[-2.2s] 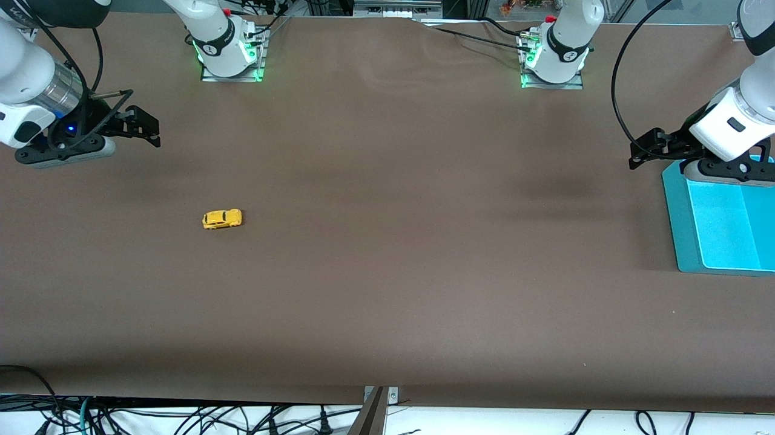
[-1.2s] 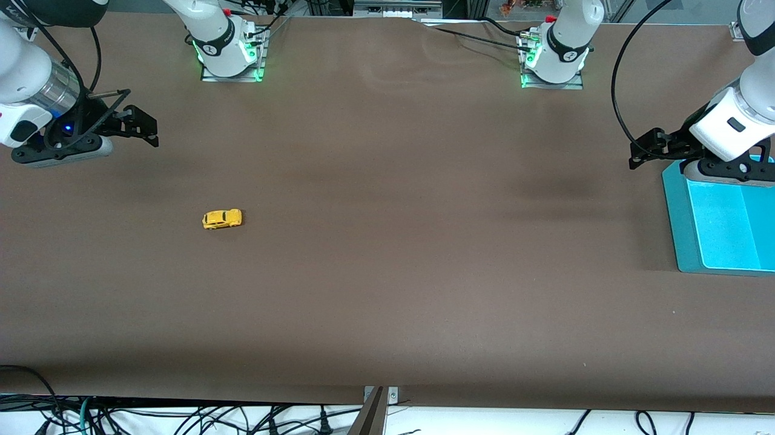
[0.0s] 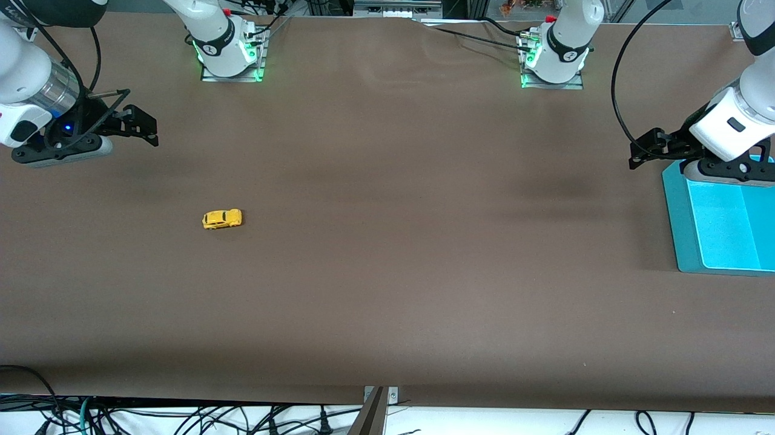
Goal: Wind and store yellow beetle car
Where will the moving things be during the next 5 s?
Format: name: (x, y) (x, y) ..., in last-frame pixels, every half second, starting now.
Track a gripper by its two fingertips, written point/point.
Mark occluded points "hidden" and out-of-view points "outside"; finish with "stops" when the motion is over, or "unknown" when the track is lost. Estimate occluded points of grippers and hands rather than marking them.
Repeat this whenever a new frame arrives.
robot's right gripper: (109, 151)/(154, 142) (109, 151)/(154, 142) (111, 153)/(156, 144) (138, 179)/(178, 169) (180, 207)/(206, 182) (204, 223)/(214, 193) (215, 227)/(221, 197) (218, 222)/(221, 209) (234, 222)/(236, 210) (232, 222)/(233, 209) (193, 226)/(195, 213)

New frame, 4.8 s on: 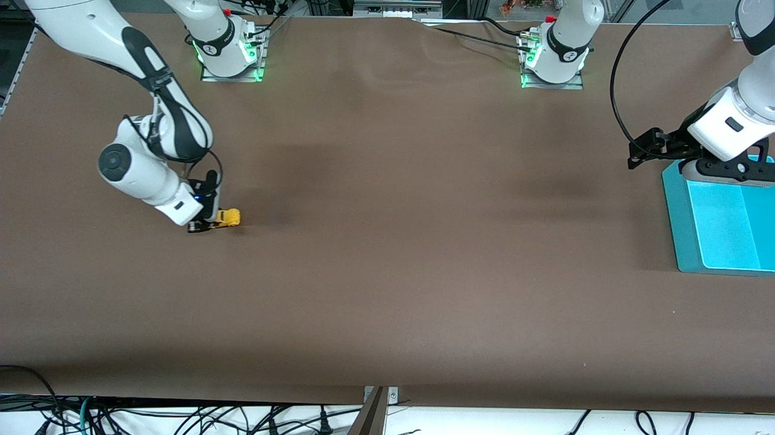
yellow toy beetle car: (222, 219) (194, 218) (166, 218) (217, 213) (322, 207) (496, 195) (626, 183) (641, 181) stops
robot's left gripper: (632, 164)/(678, 168) (632, 164)/(678, 168) (632, 164)/(678, 168) (632, 164)/(678, 168) (632, 164)/(678, 168) (632, 163)/(678, 167) (623, 161)/(667, 165) (631, 159)/(675, 167) (646, 152)/(681, 174) (657, 143)/(676, 174) (652, 157)/(658, 188)
robot's right gripper: (214, 224)/(216, 211) (158, 224)/(161, 212) (152, 223)/(155, 211) (159, 230)/(163, 205) (128, 233)/(139, 198) (96, 204)/(124, 170) (79, 179)/(122, 160) (71, 158)/(117, 148) (73, 153)/(119, 145) (74, 152)/(120, 144) (79, 152)/(125, 143)

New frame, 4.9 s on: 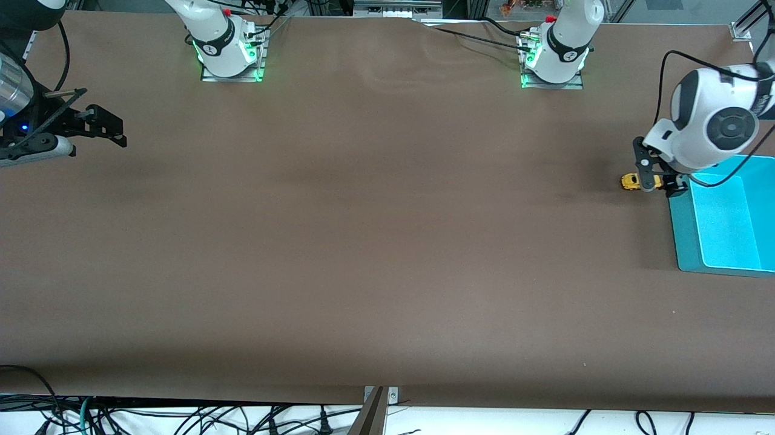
yellow toy beetle car: (641, 181) (641, 181) (642, 181) (643, 180) (652, 179) (669, 178) (737, 178) (722, 200) (714, 210) stops
robot's left gripper: (655, 155)/(663, 187) (653, 161)/(656, 191) (642, 163)/(644, 192) (641, 166)/(643, 189) (640, 165)/(642, 179) (660, 164)/(663, 180) (740, 167)/(744, 184) (725, 201)/(724, 216) (724, 201)/(723, 222) (746, 185)/(755, 218) (732, 165)/(762, 198)

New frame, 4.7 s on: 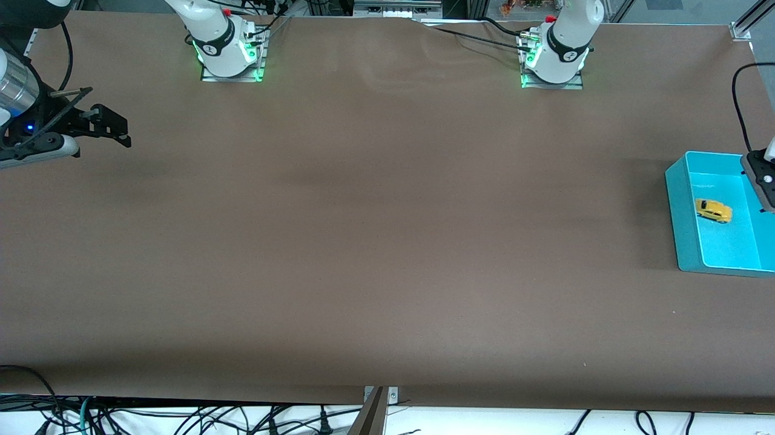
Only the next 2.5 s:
robot's left gripper: (747, 174)/(765, 208) (705, 163)/(742, 191) (661, 164)/(706, 179) (627, 173)/(670, 173) (626, 168)/(671, 173) (629, 165)/(674, 170)

